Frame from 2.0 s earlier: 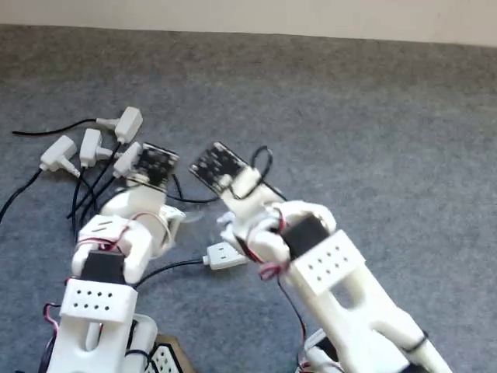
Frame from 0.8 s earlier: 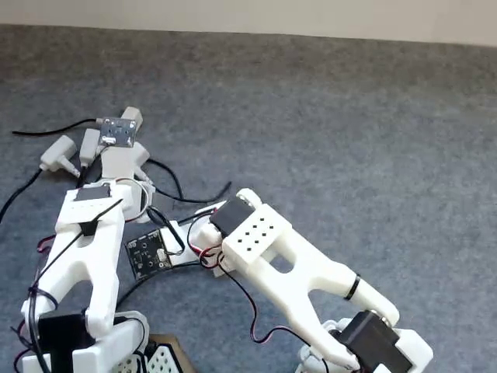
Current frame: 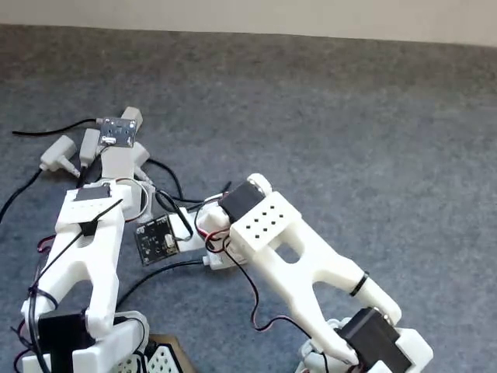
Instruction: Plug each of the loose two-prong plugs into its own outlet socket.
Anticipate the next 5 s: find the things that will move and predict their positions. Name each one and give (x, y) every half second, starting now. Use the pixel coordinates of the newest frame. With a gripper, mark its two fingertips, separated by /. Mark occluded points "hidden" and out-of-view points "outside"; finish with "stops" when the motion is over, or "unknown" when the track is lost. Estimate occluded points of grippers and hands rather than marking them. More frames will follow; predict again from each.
white outlet socket with black cord: (226, 256) (226, 256) (222, 258) (217, 261) (207, 266) (203, 273) (202, 274) (205, 271) stops
left gripper: (122, 216)/(155, 217) (122, 216)/(155, 217) (122, 216)/(155, 217) (122, 216)/(155, 217) (122, 216)/(155, 217) (111, 203)/(149, 197) (103, 194)/(145, 185) (120, 194)/(166, 195) (144, 200)/(197, 209) (149, 212)/(204, 220) (157, 220)/(210, 228)
right gripper: (222, 259)/(219, 248) (221, 259)/(218, 249) (217, 261)/(214, 250) (213, 263)/(210, 252) (203, 267)/(200, 256) (197, 275)/(194, 264) (199, 259)/(198, 248) (216, 239)/(221, 229) (219, 251)/(226, 243) (214, 249)/(222, 241) (213, 243)/(221, 235)

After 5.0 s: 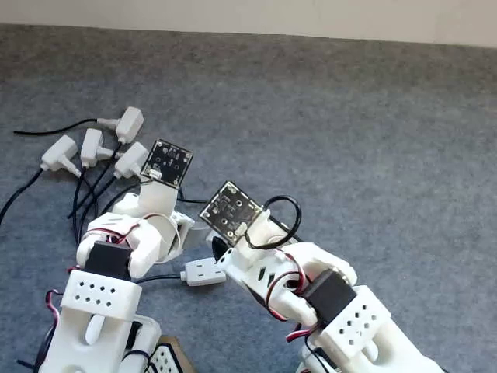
white two-prong plug with black cord: (211, 238) hidden hidden hidden hidden hidden hidden hidden hidden (205, 267) (205, 267)
left gripper: (157, 220)/(210, 228) (111, 189)/(159, 184) (45, 187)/(84, 174) (43, 187)/(80, 175) (43, 187)/(80, 175) (43, 187)/(80, 175) (43, 188)/(80, 175) (42, 189)/(80, 177) (59, 175)/(97, 168) (97, 186)/(133, 195) (143, 240)/(170, 268)
right gripper: (213, 243)/(221, 235) (218, 257)/(224, 248) (205, 263)/(205, 252) (207, 283)/(204, 272) (207, 283)/(204, 272) (202, 275)/(199, 264) (198, 273)/(195, 262) (198, 273)/(196, 259) (207, 213)/(214, 198) (241, 171)/(256, 159) (286, 219)/(300, 212)

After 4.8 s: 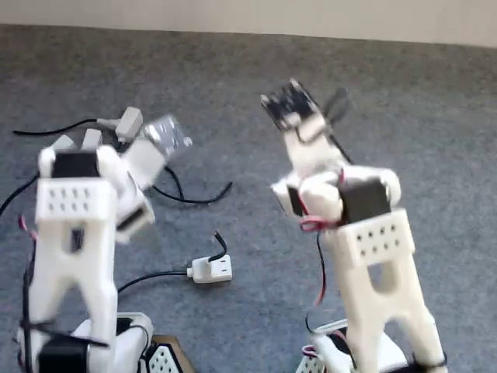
white outlet socket with black cord: (211, 270) (211, 270) (211, 270) (211, 270) hidden hidden hidden (165, 159) stops
white two-prong plug with black cord: (205, 267) (205, 267) hidden hidden hidden hidden hidden (164, 150) stops
left gripper: (129, 227)/(159, 250) (163, 260)/(186, 294) (191, 258)/(205, 295) (189, 235)/(201, 257) (168, 185)/(181, 197) (154, 153)/(173, 161) (142, 129)/(170, 132) (130, 105)/(166, 103) (119, 122)/(171, 116) (134, 187)/(182, 184) (141, 223)/(186, 227)
right gripper: (280, 196)/(294, 188) (297, 253)/(309, 249) (297, 253)/(309, 249) (299, 251)/(310, 247) (307, 240)/(317, 237) (312, 230)/(322, 228) (313, 224)/(323, 222) (315, 218)/(325, 215) (315, 218)/(325, 215) (315, 221)/(324, 218) (314, 240)/(323, 237)

